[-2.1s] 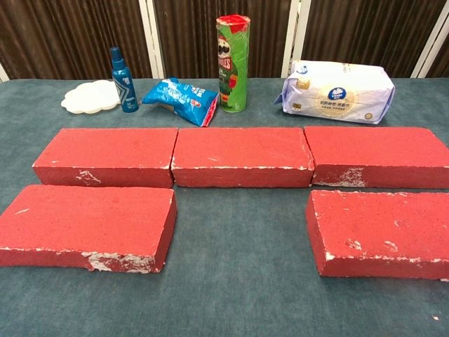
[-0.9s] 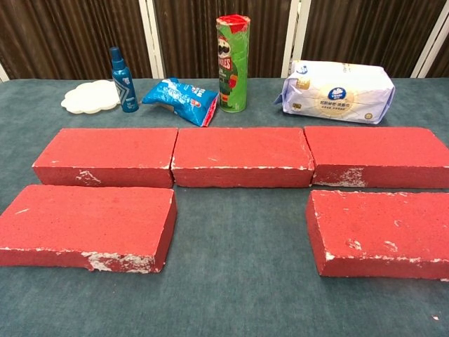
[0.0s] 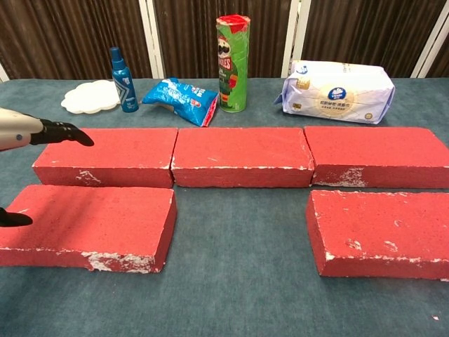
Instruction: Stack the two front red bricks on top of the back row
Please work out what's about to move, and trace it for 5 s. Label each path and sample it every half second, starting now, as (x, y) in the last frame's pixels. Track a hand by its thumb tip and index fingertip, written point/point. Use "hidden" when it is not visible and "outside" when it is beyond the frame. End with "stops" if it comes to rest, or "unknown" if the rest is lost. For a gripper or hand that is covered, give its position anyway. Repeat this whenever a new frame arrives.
red brick with large white patch: (82, 227) (82, 227) (82, 227) (82, 227) (82, 227) (82, 227) (82, 227) (82, 227) (81, 226) (81, 225) (69, 219)
left robot hand: (31, 221)/(93, 144) (42, 247)/(101, 170) (58, 263)/(114, 183) (73, 258)/(124, 182) (77, 255)/(126, 180) (71, 261)/(123, 183) (69, 261)/(118, 185) (65, 257)/(112, 184) (59, 257)/(105, 185) (55, 258)/(101, 186) (44, 249)/(93, 181)

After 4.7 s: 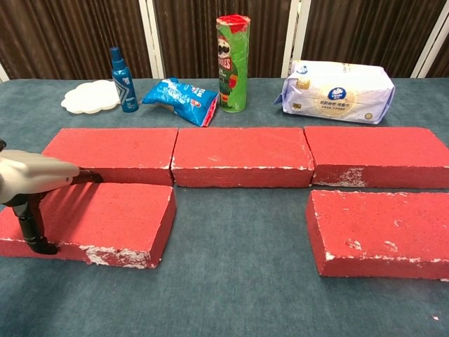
red brick with large white patch: (80, 220) (62, 218) (66, 165) (85, 120) (152, 112) (177, 120) (183, 121) (175, 125) (169, 132) (171, 135) (172, 135)
left robot hand: (56, 251)/(102, 183) (37, 247)/(87, 180) (37, 193)/(88, 126) (55, 145)/(103, 81) (132, 130)/(166, 78) (163, 136)/(182, 89) (169, 137)/(185, 91) (161, 142)/(178, 95) (154, 147)/(173, 102) (157, 150)/(176, 105) (159, 151)/(176, 105)

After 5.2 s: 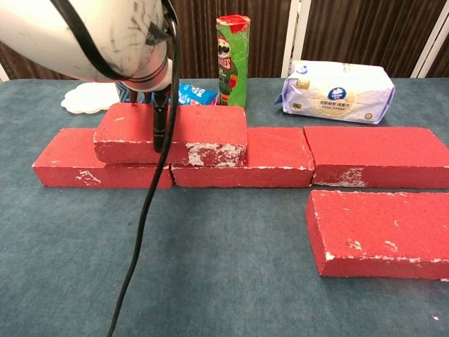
left robot hand: (159, 151)/(176, 105) (159, 151)/(177, 106) (161, 150)/(178, 105) (159, 154)/(176, 107) (161, 153)/(178, 106) (161, 154)/(179, 108) (161, 153)/(181, 108) (162, 151)/(182, 108) (160, 151)/(180, 107) (154, 134)/(175, 88) (139, 87)/(167, 32)

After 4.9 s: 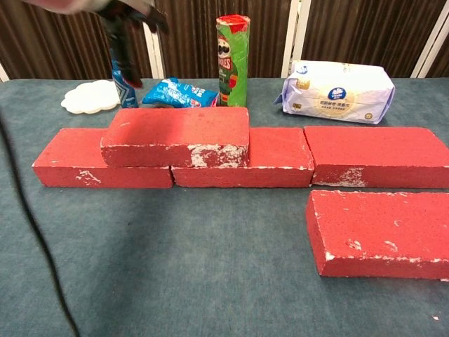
red brick with small white chips: (405, 234) (405, 234) (405, 234) (405, 234) (405, 234) (405, 234) (405, 234) (401, 231) (401, 198) (396, 137) (365, 122)
right robot hand: outside outside outside outside (448, 267)/(391, 182) (448, 268)/(390, 182) (441, 273)/(381, 188) (428, 271)/(370, 187) (426, 236)/(370, 154) (417, 168)/(365, 99) (379, 146)/(335, 90)

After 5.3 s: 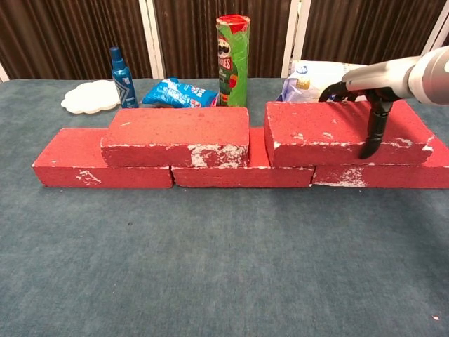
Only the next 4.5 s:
red brick with small white chips: (347, 133) (345, 131) (332, 130) (326, 131) (323, 132) (321, 133) stops
right robot hand: (361, 157)/(319, 102) (357, 154)/(319, 100) (344, 154)/(308, 99) (338, 155)/(303, 100) (334, 156)/(300, 101) (331, 156)/(298, 102) (330, 155)/(297, 102) (336, 140)/(298, 82) outside outside

